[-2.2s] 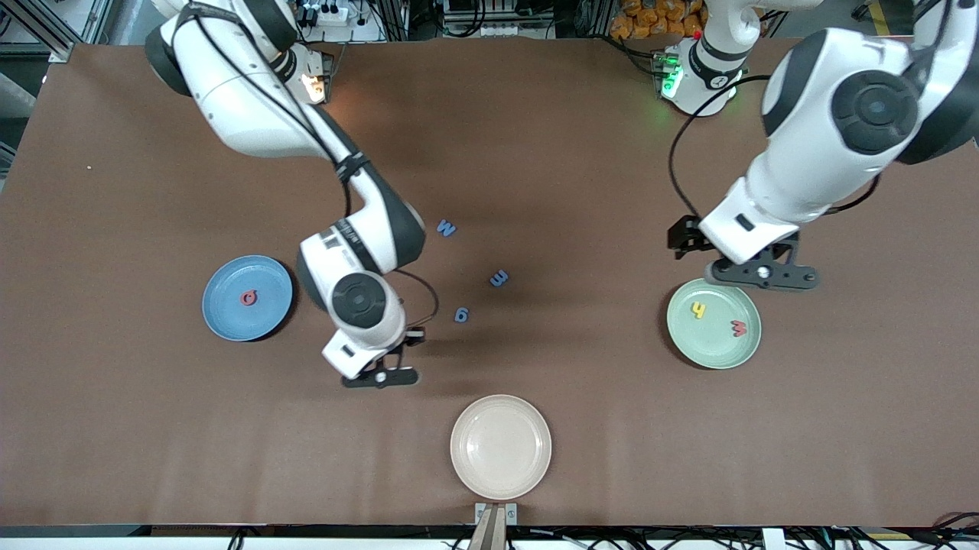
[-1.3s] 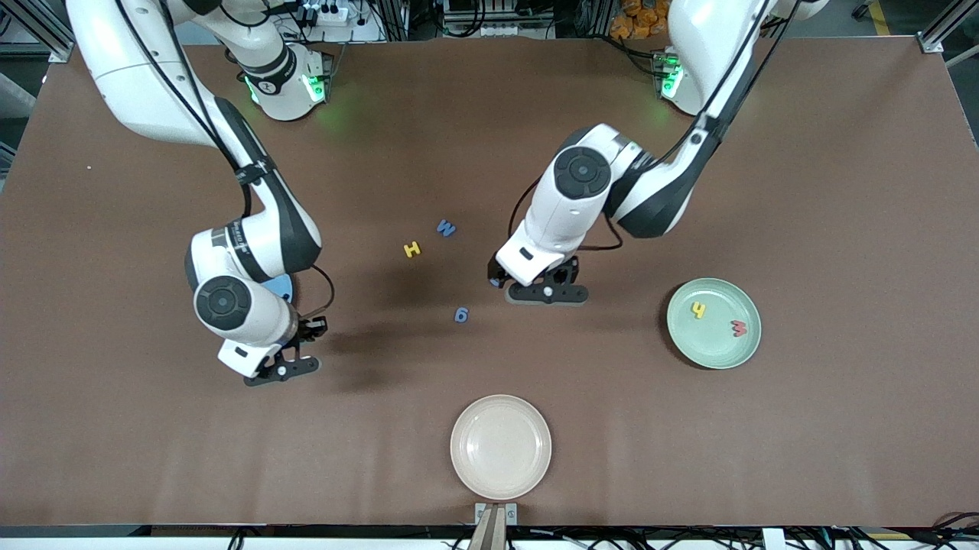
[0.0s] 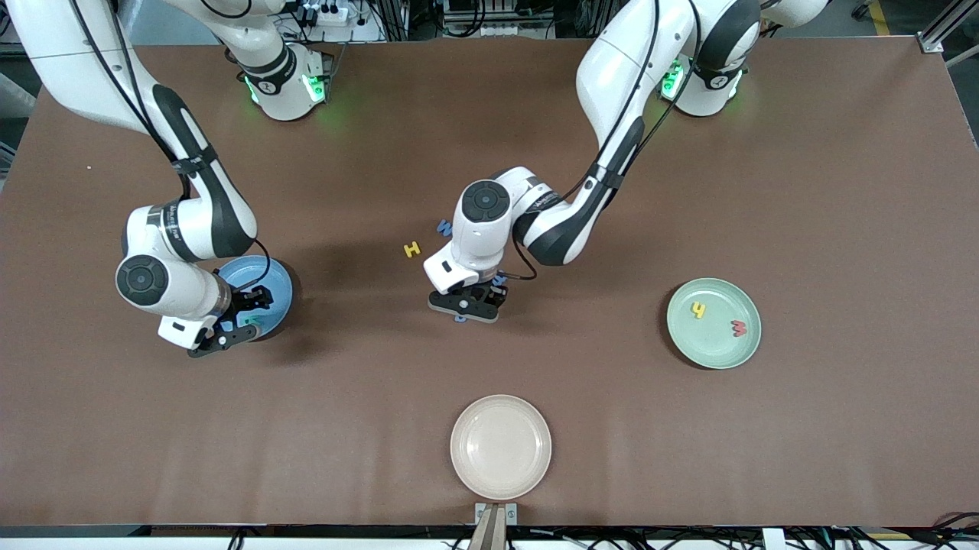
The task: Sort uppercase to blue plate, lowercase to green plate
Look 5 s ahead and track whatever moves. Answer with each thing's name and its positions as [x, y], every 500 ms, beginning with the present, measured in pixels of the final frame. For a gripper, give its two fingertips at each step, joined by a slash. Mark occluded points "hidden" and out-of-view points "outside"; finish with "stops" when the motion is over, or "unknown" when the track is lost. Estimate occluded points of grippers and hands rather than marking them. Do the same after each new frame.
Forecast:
robot's left gripper: [453, 304]/[479, 310] [448, 302]/[472, 308] [449, 310]/[473, 316] [447, 313]/[471, 319] [446, 314]/[469, 321] [446, 314]/[468, 320] [446, 313]/[466, 319] [452, 316]/[464, 319] [458, 312]/[469, 315] [504, 323]/[517, 323] [628, 333]/[644, 334]
robot's right gripper: [233, 316]/[265, 305] [230, 319]/[271, 304] [230, 320]/[270, 304] [230, 320]/[270, 304] [230, 320]/[270, 304] [231, 319]/[271, 304] [231, 319]/[272, 304] [238, 318]/[278, 303] [240, 317]/[280, 303] [256, 313]/[295, 300] [333, 292]/[372, 274]

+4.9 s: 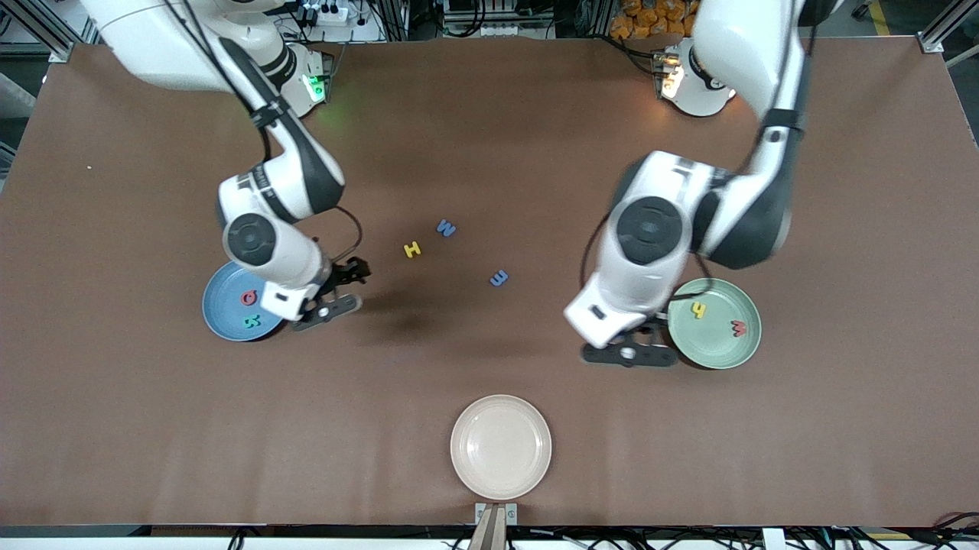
robot's left gripper: [610, 333]/[625, 334] [678, 324]/[692, 326] [692, 310]/[705, 311] [699, 309]/[726, 311] [690, 312]/[735, 316] [653, 309]/[698, 316] [638, 304]/[674, 310] [594, 293]/[607, 293] [536, 280]/[558, 280] [514, 274]/[548, 282] [512, 269]/[542, 288]
robot's right gripper: [322, 296]/[361, 279] [378, 269]/[414, 248] [391, 258]/[424, 236] [395, 257]/[427, 236] [395, 255]/[427, 236] [393, 259]/[426, 242] [393, 260]/[426, 243] [394, 261]/[427, 244] [398, 260]/[416, 252] [398, 260]/[410, 254] [348, 294]/[362, 290]

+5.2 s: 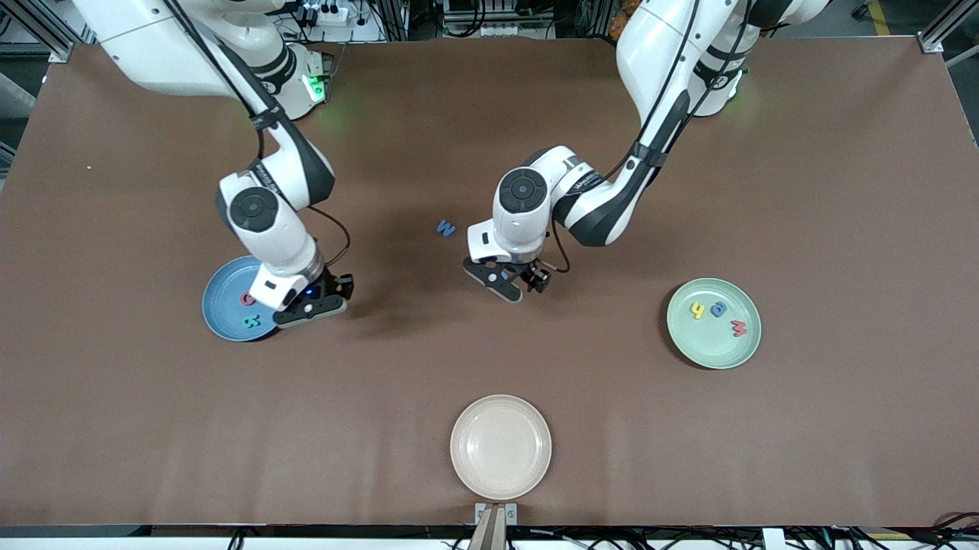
robot's left gripper: [500, 268]/[529, 288] [490, 267]/[516, 285] [484, 264]/[508, 280] [485, 266]/[508, 280] [487, 268]/[509, 282] [487, 273]/[507, 285] [492, 277]/[503, 284] [495, 288]/[505, 294] [563, 299]/[575, 305] [674, 307]/[688, 312] [699, 323]/[713, 327]
robot's right gripper: [325, 312]/[339, 308] [246, 338]/[262, 333] [247, 318]/[274, 308] [245, 317]/[285, 300] [248, 314]/[289, 298] [255, 309]/[295, 292] [253, 301]/[294, 287] [272, 292]/[312, 279] [298, 285]/[337, 270] [351, 272]/[387, 251] [394, 259]/[428, 238]

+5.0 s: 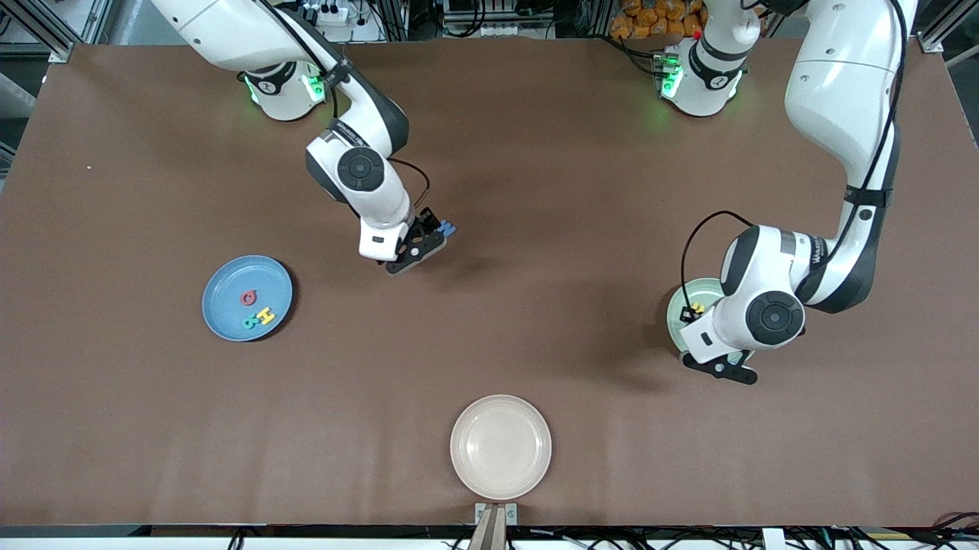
robot's left gripper: [700, 324]/[714, 328] [698, 330]/[740, 341] [743, 318]/[801, 328] [779, 252]/[845, 261] [776, 228]/[842, 237] [777, 228]/[844, 237] [783, 228]/[851, 237] [801, 230]/[868, 235] [809, 227]/[876, 231] stops
robot's right gripper: [396, 259]/[429, 237] [421, 242]/[452, 220] [424, 240]/[454, 218] [428, 238]/[458, 217] [429, 240]/[459, 218] [429, 241]/[458, 220] [430, 239]/[459, 218] [435, 237]/[455, 223] [441, 234]/[452, 227] [430, 257]/[442, 250] [392, 298]/[406, 292]

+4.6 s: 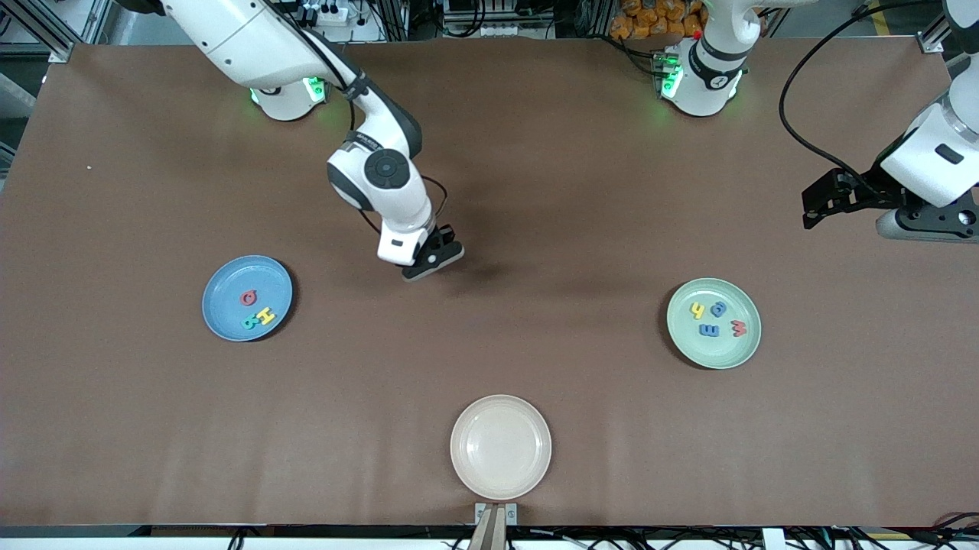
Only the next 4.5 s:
robot's right gripper: [423, 268]/[436, 261] [372, 309]/[387, 304] [286, 324]/[302, 322] [252, 307]/[267, 305] [244, 299]/[285, 293] [242, 285]/[285, 279] [196, 280]/[243, 272] [135, 285]/[192, 276] [41, 213]/[109, 208] [11, 174]/[82, 172]

